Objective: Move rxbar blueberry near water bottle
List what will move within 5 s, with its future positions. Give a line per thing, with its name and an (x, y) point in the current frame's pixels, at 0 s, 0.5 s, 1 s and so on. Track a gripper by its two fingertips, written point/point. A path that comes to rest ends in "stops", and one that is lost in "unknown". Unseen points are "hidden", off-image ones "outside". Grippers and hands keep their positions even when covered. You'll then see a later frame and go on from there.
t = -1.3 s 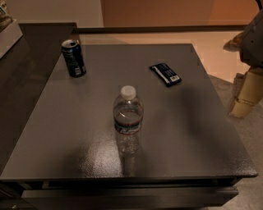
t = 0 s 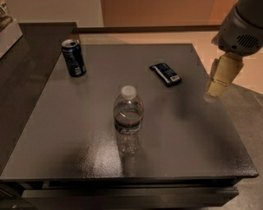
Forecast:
dark blue rxbar blueberry: (166, 75) (166, 75) (166, 75) (166, 75) (166, 75) (166, 75) (166, 75) (165, 75) (166, 76) (164, 79) (161, 84)
robot gripper: (208, 101)/(212, 42) (187, 92)/(205, 50) (168, 87)/(192, 53) (158, 86)/(189, 57) (153, 86)/(189, 60) (154, 87)/(189, 66) (162, 86)/(181, 74) (166, 84)/(178, 76) (170, 84)/(179, 78) (169, 87)/(177, 81) (168, 94)/(175, 87)

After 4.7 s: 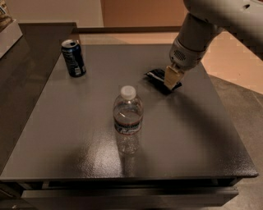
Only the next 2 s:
dark blue rxbar blueberry: (163, 80) (159, 88) (159, 98) (159, 107) (156, 114)
robot gripper: (169, 89)/(176, 82) (168, 98)/(175, 91) (170, 109)/(176, 101) (171, 118)/(176, 110) (169, 126)/(174, 117)

